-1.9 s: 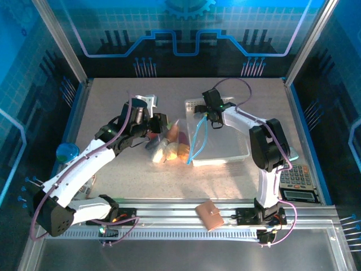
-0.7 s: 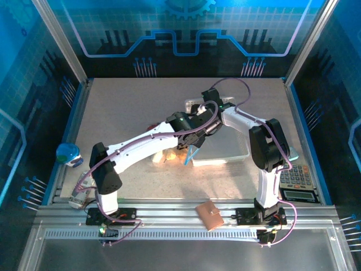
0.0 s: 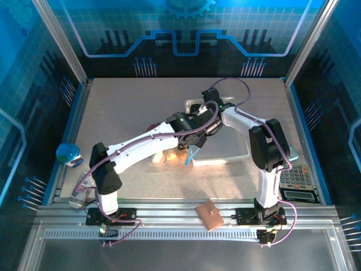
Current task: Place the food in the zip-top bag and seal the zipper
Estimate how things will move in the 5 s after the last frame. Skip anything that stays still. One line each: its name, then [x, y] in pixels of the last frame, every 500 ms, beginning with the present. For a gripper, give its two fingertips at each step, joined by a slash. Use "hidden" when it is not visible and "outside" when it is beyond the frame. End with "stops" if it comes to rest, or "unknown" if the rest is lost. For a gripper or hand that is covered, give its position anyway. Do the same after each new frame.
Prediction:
clear zip-top bag with blue zipper: [174, 142] [174, 141] [173, 140] [172, 139] stops
orange-brown bread roll: hidden hidden hidden hidden [199, 112] [200, 112] [208, 126] [209, 127] [211, 129] [212, 123] [212, 114]
robot's left gripper: [190, 130]/[199, 135] [189, 133]/[193, 135] [180, 127]/[180, 127] [165, 123]/[165, 123] [166, 123]/[167, 123] stops
robot's right gripper: [194, 112]/[211, 114] [194, 112]/[211, 114] [193, 111]/[211, 113] [195, 103]/[213, 105] [196, 107]/[214, 109] [198, 107]/[210, 109] [204, 118]/[216, 117] [202, 117]/[219, 116] [203, 126]/[221, 125] [206, 129]/[218, 129] [212, 125]/[217, 125]

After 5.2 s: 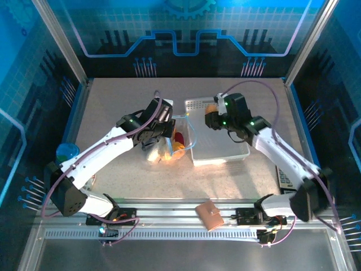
orange-brown bread roll: [212, 111] [188, 132] [182, 135] [181, 134] [178, 134] [175, 147] [174, 149] [173, 147] [173, 143] stops
white plastic basket: [217, 131] [217, 131] [217, 131] [217, 131] [217, 131] [217, 131] [217, 131] [217, 131] [219, 131] [230, 131] [232, 131]
robot's left gripper: [168, 125]/[169, 125] [171, 124]/[171, 124] [171, 124]/[172, 124] [170, 123]/[170, 123] [166, 119]/[166, 119] [161, 111]/[161, 112] [157, 116]/[158, 116] stops
robot's right gripper: [207, 118]/[213, 117] [184, 143]/[188, 140] [175, 143]/[186, 138] [187, 127]/[194, 123] [204, 117]/[211, 113] [194, 119]/[198, 114] [193, 118]/[197, 114] [217, 100]/[228, 98] [235, 122]/[244, 121] [254, 130]/[264, 131] [233, 104]/[247, 103]

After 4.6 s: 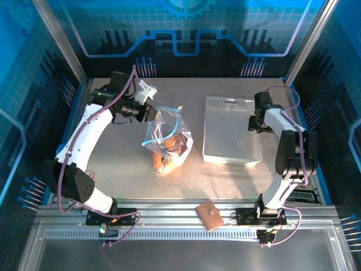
clear zip-top bag with blue zipper: [168, 138] [169, 137] [170, 136] [170, 135] [170, 134] [169, 134] [169, 132] [170, 131] [172, 130] stops
orange-brown bread roll: [172, 142] [172, 140] [172, 139] [172, 138] [172, 138] [172, 138] [171, 138] [172, 136] [175, 134] [178, 133] [179, 133]
robot's left gripper: [156, 115]/[157, 116] [159, 113]/[160, 113] [161, 112]/[162, 113] [163, 109]/[163, 110] [163, 109]/[164, 110] [164, 110]/[164, 110] [163, 110]/[164, 110] [150, 97]/[153, 99] [163, 93]/[171, 101] [171, 93]/[179, 106] [181, 99]/[187, 112]
robot's right gripper: [254, 128]/[266, 129] [226, 101]/[236, 99] [197, 111]/[198, 107] [185, 118]/[186, 113] [183, 113]/[185, 107] [182, 112]/[182, 109] [183, 109]/[183, 109] [186, 103]/[186, 103] [181, 110]/[181, 110] [183, 115]/[183, 115] [185, 114]/[185, 114]

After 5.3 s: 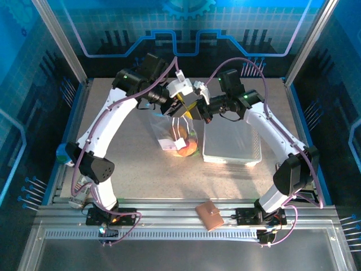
clear zip-top bag with blue zipper: [175, 130] [176, 130] [177, 129] [178, 128] [177, 127] stops
robot's left gripper: [183, 105]/[186, 112] [185, 111]/[186, 113] [186, 112]/[186, 113] [183, 110]/[183, 111] [177, 111]/[177, 111] [167, 110]/[167, 111] [170, 101]/[177, 112] [179, 100]/[185, 111] [183, 107]/[183, 108] [181, 109]/[182, 110] [170, 109]/[170, 110]
robot's right gripper: [186, 114]/[186, 113] [186, 115]/[186, 115] [188, 116]/[188, 116] [194, 110]/[194, 110] [199, 106]/[199, 106] [203, 104]/[203, 103] stops

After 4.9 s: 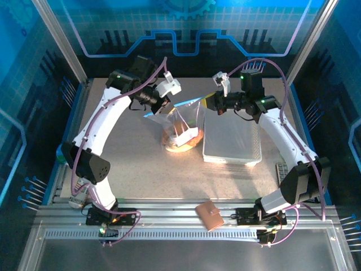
clear zip-top bag with blue zipper: [178, 124] [178, 123] [178, 123] [174, 125] [170, 128] [171, 133] [173, 130] stops
orange-brown bread roll: [180, 128] [179, 127] [178, 127] [175, 128] [171, 130] [171, 141] [171, 136] [171, 132] [172, 130] stops
robot's left gripper: [172, 108]/[173, 109] [159, 111]/[160, 112] [151, 111]/[152, 112] [143, 111]/[144, 111] [131, 112]/[133, 113] [140, 112]/[141, 112] [146, 98]/[147, 99] [147, 100]/[152, 101] [140, 83]/[145, 83] [117, 118]/[133, 118] [102, 126]/[124, 122]
robot's right gripper: [203, 101]/[203, 101] [206, 99]/[206, 99] [206, 98]/[206, 97] [204, 98]/[204, 98] [199, 106]/[199, 106] [194, 106]/[194, 106] [194, 97]/[195, 97] [194, 98]/[202, 96] [201, 94]/[214, 90] [235, 114]/[255, 113] [245, 116]/[265, 117]

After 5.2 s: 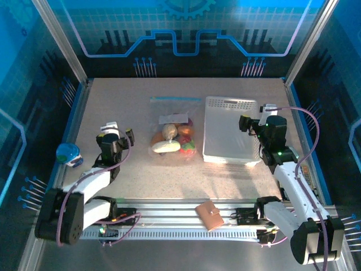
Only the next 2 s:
robot's left gripper: [106, 134]/[126, 130] [114, 131]/[134, 129] [115, 128]/[134, 127] stops
robot's right gripper: [245, 116]/[266, 118] [245, 114]/[267, 116] [241, 123]/[260, 125] [238, 127]/[257, 126] [235, 125]/[254, 123]

